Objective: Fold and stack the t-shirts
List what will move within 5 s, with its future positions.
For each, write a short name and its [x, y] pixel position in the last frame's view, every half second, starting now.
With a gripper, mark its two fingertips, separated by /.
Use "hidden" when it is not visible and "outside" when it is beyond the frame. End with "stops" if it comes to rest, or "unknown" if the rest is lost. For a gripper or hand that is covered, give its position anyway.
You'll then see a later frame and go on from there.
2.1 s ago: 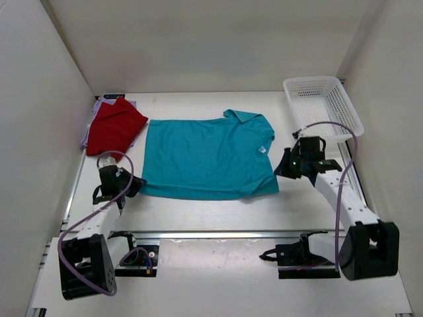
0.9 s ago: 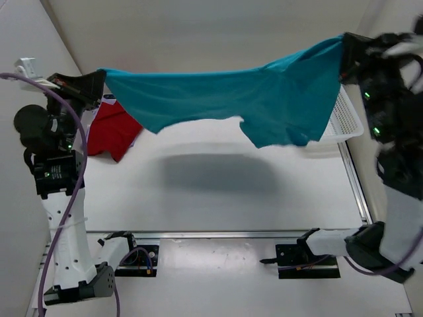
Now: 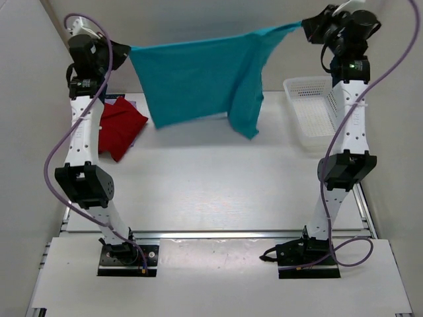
teal t-shirt: [208, 78] [213, 85] [214, 144] [215, 155] [214, 153] [214, 148] [215, 143] stops
robot's left gripper: [128, 48]/[128, 48] [132, 88]/[132, 88] [142, 175]/[142, 175] [144, 185]/[144, 185] [146, 176]/[146, 176] [145, 163]/[145, 163] [138, 161]/[142, 155] [147, 186]/[152, 180] [151, 180]/[151, 180] [149, 175]/[149, 175] [148, 174]/[148, 174]
robot's right gripper: [302, 22]/[304, 22] [293, 73]/[295, 73] [286, 166]/[288, 166] [283, 189]/[285, 190] [276, 155]/[277, 155] [274, 147]/[276, 148] [270, 134]/[274, 136] [280, 152]/[282, 153] [287, 155]/[294, 161] [287, 167]/[293, 173] [284, 156]/[289, 160]

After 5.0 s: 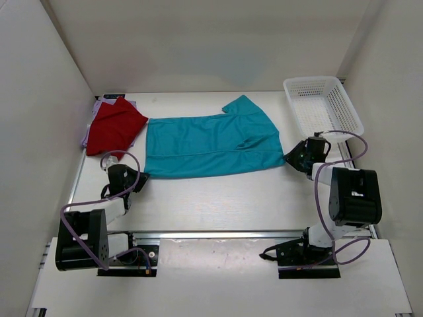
teal t-shirt: [215, 142] [215, 143] [216, 158] [218, 161] [218, 161] [218, 161] [217, 163] [215, 168] [213, 173] stops
robot's left gripper: [148, 174]/[148, 174] [144, 176]/[144, 176] [141, 190]/[141, 190] [146, 176]/[154, 171] [191, 179]/[191, 179] [190, 181]/[190, 181] [185, 178]/[185, 178] [193, 183]/[193, 183] [188, 201]/[188, 201] [168, 137]/[168, 137] [141, 145]/[146, 141]
robot's right gripper: [285, 157]/[288, 160] [289, 161]/[290, 162] [292, 185]/[293, 186] [280, 164]/[281, 164] [246, 172]/[248, 172] [246, 169]/[247, 169] [240, 154]/[241, 154] [234, 175]/[236, 175] [238, 199]/[239, 199] [223, 158]/[225, 158] [219, 165]/[220, 165]

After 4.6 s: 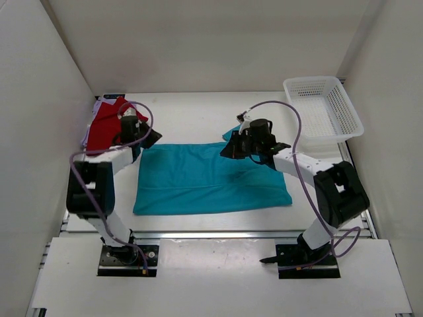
robot's left gripper: [159, 137]/[161, 136] [140, 144]/[145, 139] [145, 144]/[146, 143] [146, 144]/[146, 144] [147, 142]/[147, 142] [147, 137]/[147, 137] [147, 138]/[147, 138] [147, 138]/[147, 138] [150, 139]/[150, 139] [152, 141]/[152, 141] [146, 146]/[146, 146]
robot's right gripper: [219, 154]/[221, 154] [219, 166]/[220, 166] [223, 150]/[224, 150] [251, 127]/[258, 129] [245, 119]/[254, 120] [242, 120]/[248, 120] [246, 120]/[250, 120] [245, 121]/[249, 121] [246, 122]/[248, 122] [262, 130]/[264, 130] [267, 156]/[269, 157]

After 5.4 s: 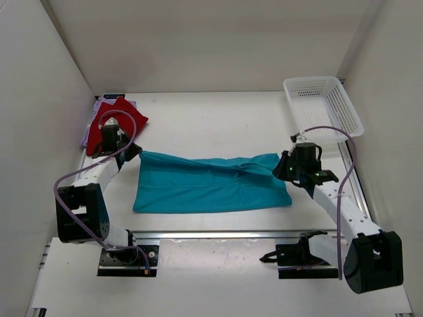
teal t-shirt: [212, 184] [211, 186] [205, 188] [204, 188] [204, 188] [204, 188] [204, 188] [204, 188] [204, 188] [206, 186] [206, 172]
robot's left gripper: [141, 149]/[141, 149] [141, 160]/[141, 160] [128, 161]/[130, 158] [135, 165]/[137, 163] [155, 174]/[155, 174] [160, 161]/[160, 161] [159, 168]/[159, 168] [156, 170]/[156, 170] [154, 170]/[154, 170] [156, 166]/[156, 166] [197, 166]/[197, 166]
robot's right gripper: [273, 172]/[275, 172] [270, 191]/[272, 191] [263, 186]/[265, 186] [240, 178]/[241, 178] [235, 190]/[239, 190] [265, 155]/[272, 158] [266, 158]/[267, 159] [264, 156]/[267, 159] [268, 156]/[269, 157] [267, 153]/[272, 157] [249, 170]/[250, 170]

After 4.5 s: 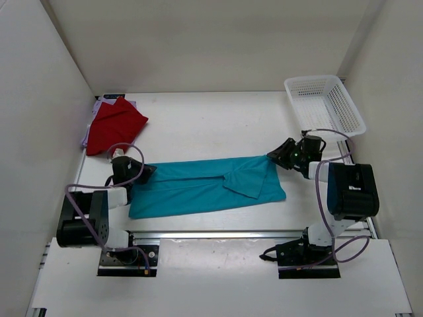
teal t-shirt: [206, 187] [206, 173] [206, 159] [206, 152] [206, 151] [206, 151] [213, 152] [222, 153] stops
robot's left gripper: [155, 167]/[155, 167] [195, 165]/[195, 165] [198, 176]/[202, 175] [184, 179]/[198, 176] [173, 176]/[177, 175] [170, 177]/[175, 175] [171, 178]/[176, 176] [180, 192]/[188, 191] [183, 198]/[191, 198] [188, 202]/[188, 202] [188, 213]/[188, 213]
robot's right gripper: [267, 154]/[272, 159] [249, 167]/[250, 167] [237, 139]/[238, 140] [228, 102]/[230, 102] [227, 141]/[230, 140] [203, 191]/[211, 191] [201, 189]/[202, 190] [243, 190]/[250, 191] [243, 207]/[250, 209] [243, 212]/[244, 212] [247, 219]/[248, 219]

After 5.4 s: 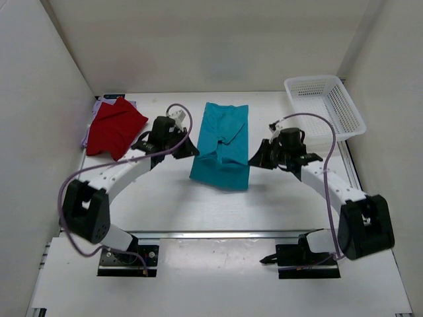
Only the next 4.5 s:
teal t-shirt: [223, 147] [223, 143] [224, 142] [224, 142] [221, 146] [219, 147] [219, 147] [219, 149] [218, 153] [217, 156]
robot's left gripper: [198, 152]/[198, 152] [200, 143]/[200, 143] [192, 140]/[196, 138] [204, 166]/[205, 165] [203, 181]/[205, 180] [188, 185]/[195, 182] [195, 184]/[198, 183] [198, 184]/[198, 184] [186, 217]/[186, 217] [187, 152]/[187, 152]
robot's right gripper: [248, 163]/[250, 164] [251, 148]/[252, 149] [248, 144]/[254, 146] [223, 153]/[224, 153] [213, 150]/[214, 150] [235, 167]/[240, 167] [247, 179]/[252, 182] [247, 180]/[248, 180] [241, 220]/[242, 220] [245, 151]/[247, 151]

